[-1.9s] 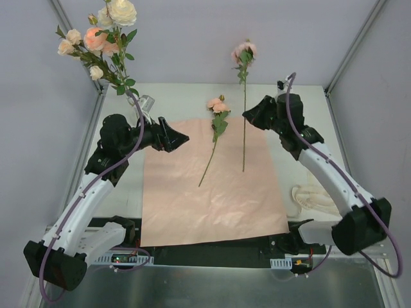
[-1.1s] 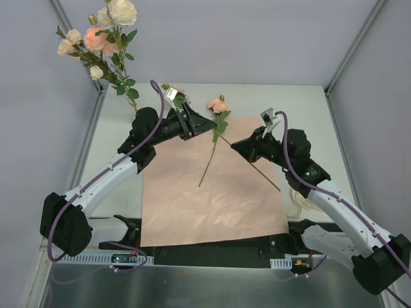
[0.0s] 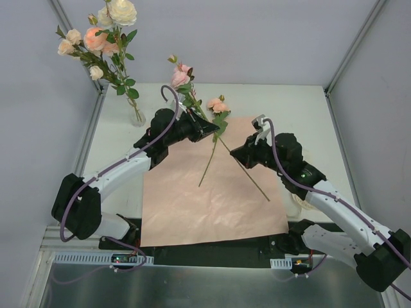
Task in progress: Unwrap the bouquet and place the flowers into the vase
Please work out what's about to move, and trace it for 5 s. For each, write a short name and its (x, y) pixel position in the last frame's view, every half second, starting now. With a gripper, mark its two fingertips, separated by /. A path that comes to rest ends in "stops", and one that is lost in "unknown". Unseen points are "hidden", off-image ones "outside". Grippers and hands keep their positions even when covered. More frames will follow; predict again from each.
pink rose stem: (205, 117) (193, 87) (145, 62) (96, 38) (89, 29) (87, 26) (89, 25) (91, 23) (93, 23) (91, 23) (85, 17)
robot's left gripper: (218, 126)/(218, 126) (211, 118)/(212, 118) (173, 84)/(173, 84) (115, 49)/(115, 49) (104, 32)/(105, 32) (100, 31)/(100, 30) (101, 31)/(102, 31) (103, 31)/(103, 31) (103, 34)/(103, 34) (104, 35)/(104, 35) (97, 23)/(98, 23)
robot's right gripper: (231, 151)/(231, 151) (231, 153)/(240, 148) stops

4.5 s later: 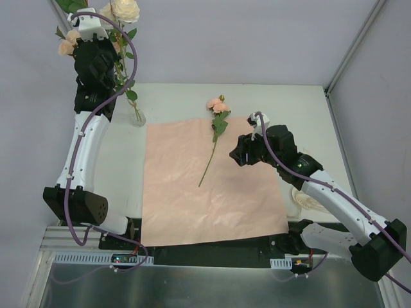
pink rose stem: (91, 23) (85, 16) (90, 17) (96, 20) (99, 23) (101, 30) (101, 37) (101, 43) stops
robot's left gripper: (104, 35)/(104, 35) (97, 23)/(98, 23) (102, 27)/(102, 27) (107, 35)/(107, 35) (106, 40)/(107, 40) (113, 55)/(113, 55) (118, 63)/(118, 63) (117, 64)/(118, 64) stops
robot's right gripper: (231, 153)/(241, 149) (231, 153)/(241, 149) (231, 153)/(241, 149) (230, 154)/(241, 149) (229, 155)/(239, 150) (227, 156)/(237, 152) (227, 158)/(237, 153) (226, 159)/(236, 155) stops

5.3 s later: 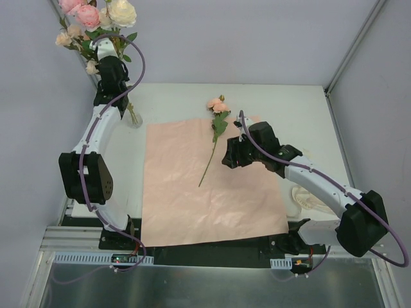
pink rose stem: (99, 46) (88, 53) (85, 58) (88, 61) stops
peach rose stem: (216, 132) (216, 132) (216, 132) (216, 132) (216, 132) (216, 135) (206, 135) (208, 145) (210, 155) (212, 157) (215, 151)
robot's left gripper: (114, 70)/(114, 70) (113, 87)/(123, 84) (103, 96)/(124, 89) (140, 128)/(156, 126) (157, 133)/(171, 133) (164, 130)/(177, 130) (196, 136)/(205, 133) (189, 133)/(199, 128) (187, 132)/(197, 129) (187, 137)/(197, 133) (189, 143)/(199, 138)
robot's right gripper: (223, 161)/(233, 158) (220, 159)/(230, 158) (212, 147)/(224, 149) (211, 149)/(220, 150) (213, 151)/(216, 151) (220, 151)/(220, 151) (222, 141)/(222, 141) (214, 162)/(223, 158) (218, 170)/(222, 168) (220, 168)/(221, 167) (225, 161)/(225, 161)

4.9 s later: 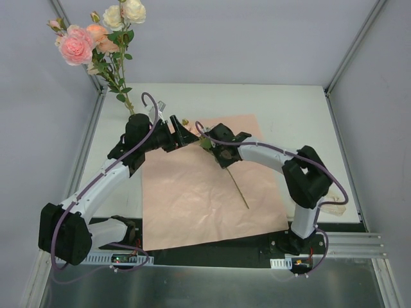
peach rose stem: (215, 155) (212, 136) (208, 131) (200, 125) (157, 70) (127, 46) (120, 41) (117, 40) (115, 41) (114, 42) (114, 48)
robot's left gripper: (189, 142)/(198, 137) (202, 153)/(210, 147) (212, 143)/(217, 141) (212, 139)/(212, 139) (171, 89)/(172, 89) (127, 46)/(128, 46) (116, 38)/(117, 38) (113, 40)/(113, 40) (112, 43)/(112, 43) (111, 48)/(111, 48) (114, 58)/(114, 58)
robot's right gripper: (224, 164)/(224, 164) (222, 155)/(222, 155) (215, 153)/(215, 153) (212, 155)/(215, 154) (217, 154)/(224, 149) (219, 155)/(226, 151) (220, 157)/(227, 152) stops

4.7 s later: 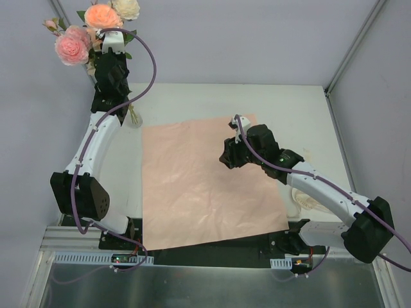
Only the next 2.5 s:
pink rose stem: (87, 62) (87, 63) (82, 72) (86, 70) stops
peach rose stem: (113, 44) (114, 51) (116, 66) (119, 71) (121, 75) (123, 80)
robot's left gripper: (111, 52)/(111, 52) (116, 61)/(116, 61) (120, 81)/(120, 80) (120, 84)/(121, 84) (112, 91)/(134, 88) (118, 96)/(142, 92)

